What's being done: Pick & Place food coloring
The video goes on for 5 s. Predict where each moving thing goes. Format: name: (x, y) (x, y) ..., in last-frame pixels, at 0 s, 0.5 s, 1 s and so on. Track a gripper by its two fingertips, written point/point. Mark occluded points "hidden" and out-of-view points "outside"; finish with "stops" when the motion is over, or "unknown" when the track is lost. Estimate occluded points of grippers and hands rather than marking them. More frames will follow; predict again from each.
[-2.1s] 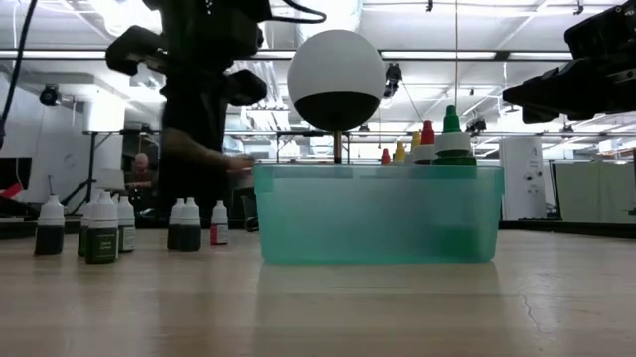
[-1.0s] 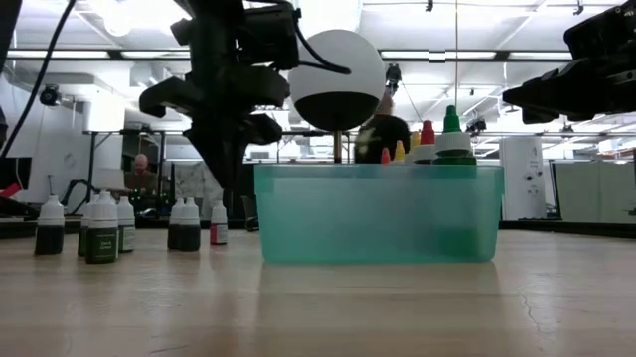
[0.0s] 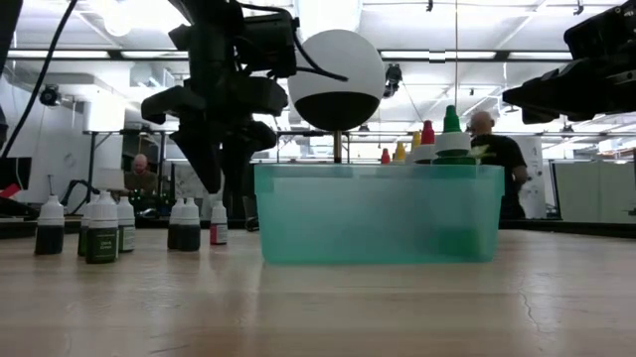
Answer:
red food coloring bottle: (219, 224) (219, 224) (219, 224) (219, 224) (219, 224) (219, 224) (233, 197) (260, 160) (286, 153) (310, 153) hidden
robot's left gripper: (241, 196)/(221, 195) (237, 207)/(217, 206) (240, 212)/(221, 211) (238, 229)/(219, 229) (231, 233)/(217, 233) (227, 233)/(221, 233) (241, 198)/(235, 197) (264, 162)/(260, 160) (290, 158)/(286, 156) (312, 161)/(309, 159) (316, 176)/(314, 174)

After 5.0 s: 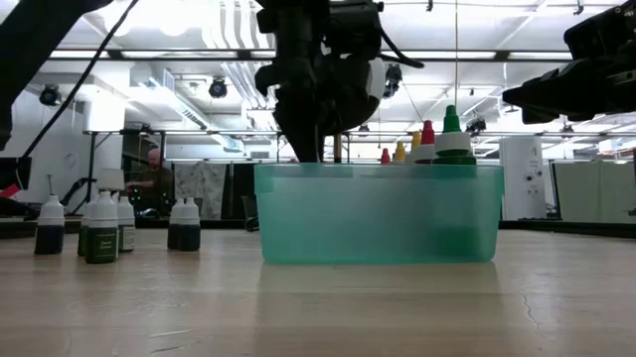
robot's left gripper: (316, 176)/(314, 174) (316, 202)/(311, 202) (325, 214)/(321, 214) (332, 214)/(327, 214) (325, 224)/(321, 225) (329, 224)/(324, 224) (335, 224)/(330, 225) (335, 232)/(331, 232) (336, 232)/(330, 233) (338, 231)/(329, 232) (338, 220)/(330, 221)

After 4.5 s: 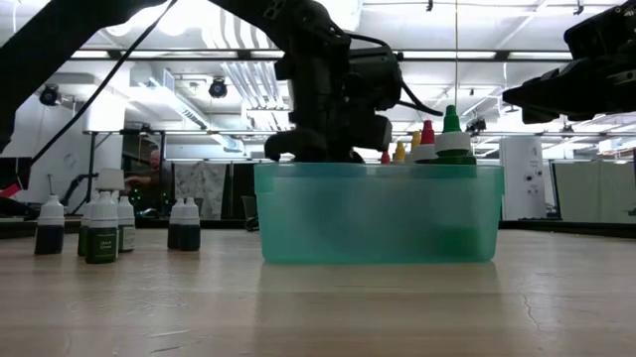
robot's left gripper: (338, 231)/(329, 232) (338, 220)/(330, 221) (337, 207)/(329, 208) (338, 154)/(331, 152) (322, 125)/(316, 122) (258, 122)/(248, 117) (208, 106)/(195, 99) (206, 83)/(194, 75) (203, 96)/(186, 89) (236, 105)/(217, 101) (212, 118)/(189, 115)

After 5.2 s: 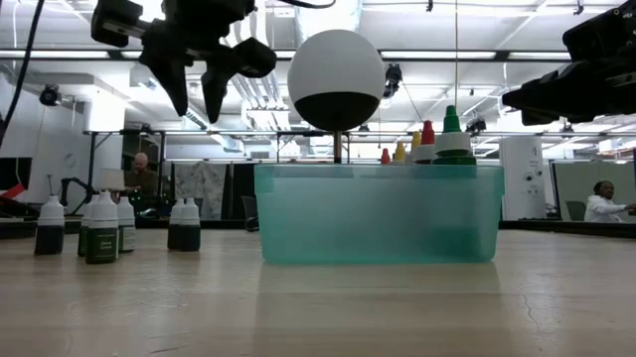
dark food coloring bottle: (178, 225) (178, 225) (178, 225) (178, 225) (178, 225) (178, 225) (178, 225) (178, 225) (178, 222) (191, 204) (218, 178)
robot's left gripper: (213, 119)/(190, 117) (206, 142)/(181, 142) (196, 171)/(172, 171) (195, 195)/(170, 196) (195, 211)/(171, 212) (197, 218)/(173, 220) (197, 224)/(173, 225) (194, 224)/(176, 225) (190, 224)/(181, 225) (202, 204)/(193, 204) (220, 180)/(212, 181)

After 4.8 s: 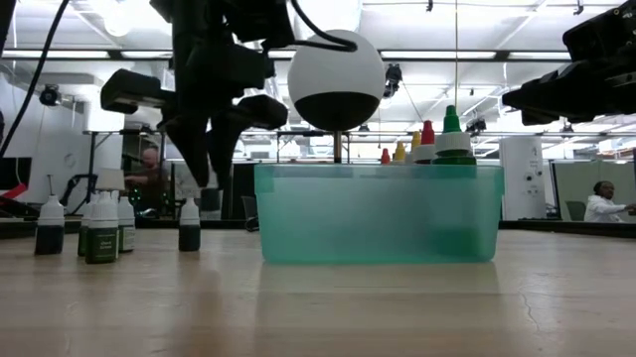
dark food coloring bottle: (210, 186) (230, 167) (256, 149) (292, 144) (293, 152) hidden hidden hidden hidden hidden hidden
robot's left gripper: (221, 187)/(213, 187) (245, 153)/(238, 153) (265, 149)/(259, 149) (301, 142)/(297, 141) (302, 164)/(299, 163) (309, 190)/(306, 189) (318, 203)/(315, 203) (318, 210)/(315, 210) (309, 221)/(306, 221) (314, 220)/(311, 221) (315, 220)/(310, 221)

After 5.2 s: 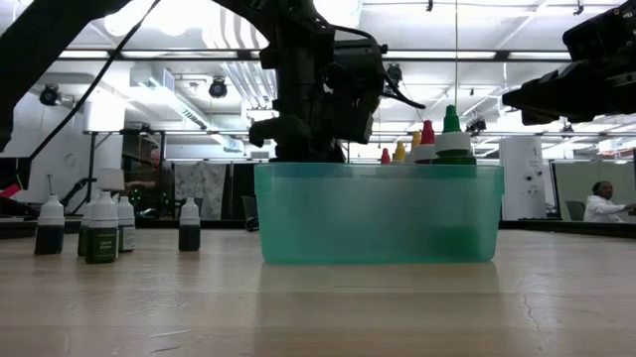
robot's left gripper: (315, 219)/(310, 220) (316, 209)/(311, 210) (327, 157)/(323, 156) (328, 135)/(323, 134) (317, 124)/(317, 124) (291, 104)/(291, 104) (234, 134)/(234, 134) (214, 137)/(212, 135) (213, 151)/(206, 139) (205, 172)/(198, 162) (190, 196)/(183, 192)

